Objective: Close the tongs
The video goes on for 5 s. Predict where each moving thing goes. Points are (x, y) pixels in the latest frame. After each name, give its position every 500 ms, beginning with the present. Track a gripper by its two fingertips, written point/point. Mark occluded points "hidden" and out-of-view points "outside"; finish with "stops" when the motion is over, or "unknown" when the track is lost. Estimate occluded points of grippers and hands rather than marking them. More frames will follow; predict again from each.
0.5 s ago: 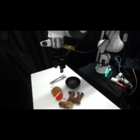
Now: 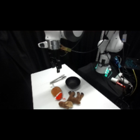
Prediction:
robot gripper: (54, 68)/(58, 73) (52, 66)/(55, 70) (50, 65)/(52, 68) (52, 68)/(55, 72) (54, 71)/(57, 75) (55, 73)/(58, 77) (56, 75)/(59, 79) (57, 76)/(60, 80) (58, 78)/(61, 82) (58, 78)/(61, 82) (59, 79)/(60, 81)

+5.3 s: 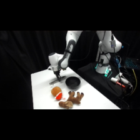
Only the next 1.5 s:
robot gripper: (59, 79)/(60, 81) (57, 77)/(59, 79) (55, 75)/(58, 78) (54, 73)/(57, 76)

